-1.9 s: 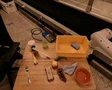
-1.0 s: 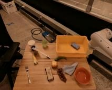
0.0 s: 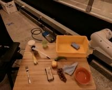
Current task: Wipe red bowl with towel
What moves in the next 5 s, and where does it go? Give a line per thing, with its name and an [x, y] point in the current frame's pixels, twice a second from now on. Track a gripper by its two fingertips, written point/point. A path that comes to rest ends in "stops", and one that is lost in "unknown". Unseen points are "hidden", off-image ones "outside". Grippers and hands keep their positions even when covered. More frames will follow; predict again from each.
robot's right gripper: [87, 54]/[92, 44] [87, 54]/[92, 43] [88, 53]/[89, 42] [86, 61]/[84, 49] [86, 64]/[82, 52] [84, 65]/[80, 53] [76, 68]/[71, 56] [75, 70]/[69, 58] [73, 70]/[68, 59] [72, 71]/[67, 60] [71, 71]/[66, 61]

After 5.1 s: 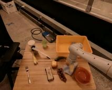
blue-grey towel: [70, 69] [72, 67] [74, 64] [77, 62] [83, 65] [85, 69] [87, 73] [86, 73] [84, 73] [87, 77] [87, 73]
robot's right gripper: [70, 72]/[66, 62] [69, 70]/[67, 66] [69, 67]/[69, 66] [73, 62]/[73, 61] [79, 63]/[79, 62] [81, 68]/[81, 68] [84, 72]/[83, 71] [85, 71]/[85, 71] [81, 71]/[81, 71] [83, 76]/[83, 75] [85, 73]/[84, 72]

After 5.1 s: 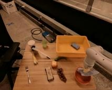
blue-grey towel: [87, 72] [84, 72] [86, 75] [87, 73] [85, 73] [86, 77] [88, 74] [85, 72] [87, 73] [89, 74] [87, 76]
robot's right gripper: [84, 71]/[84, 71] [80, 71]/[80, 70] [82, 75]/[82, 74] [84, 71]/[84, 71] [81, 71]/[80, 70] [83, 77]/[83, 76] [84, 72]/[84, 72] [81, 72]/[80, 71] [82, 77]/[82, 76] [85, 73]/[85, 73] [81, 71]/[81, 70]

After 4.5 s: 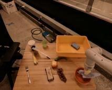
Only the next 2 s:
blue-grey towel: [89, 74] [87, 76] [85, 77] [86, 76] [84, 74]
robot's right gripper: [85, 73]/[85, 73] [81, 71]/[81, 70] [81, 76]/[81, 75] [83, 74]/[83, 73] [80, 72]/[80, 71]

